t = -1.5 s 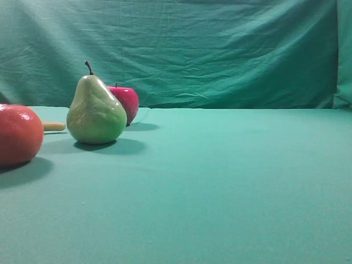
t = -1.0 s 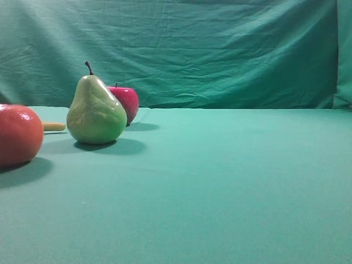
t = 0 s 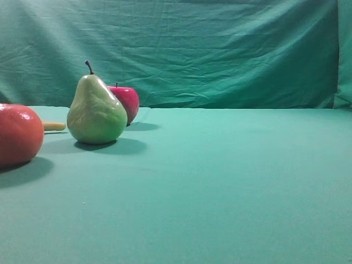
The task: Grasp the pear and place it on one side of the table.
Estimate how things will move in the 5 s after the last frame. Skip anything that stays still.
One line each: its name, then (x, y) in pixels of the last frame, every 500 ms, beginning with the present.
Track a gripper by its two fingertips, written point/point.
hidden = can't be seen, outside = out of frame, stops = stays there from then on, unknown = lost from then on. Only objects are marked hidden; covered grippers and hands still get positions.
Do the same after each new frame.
green pear: (96, 112) (96, 112) (96, 112) (96, 112) (106, 101) (148, 58) (191, 15) (236, 26) (282, 63) (329, 100) (346, 113)
black robot gripper: outside outside outside outside (82, 32)/(147, 35) (127, 25)/(184, 23) (172, 17)/(222, 10) (218, 23)/(260, 17) (265, 35)/(299, 33) (312, 47)/(338, 49) outside

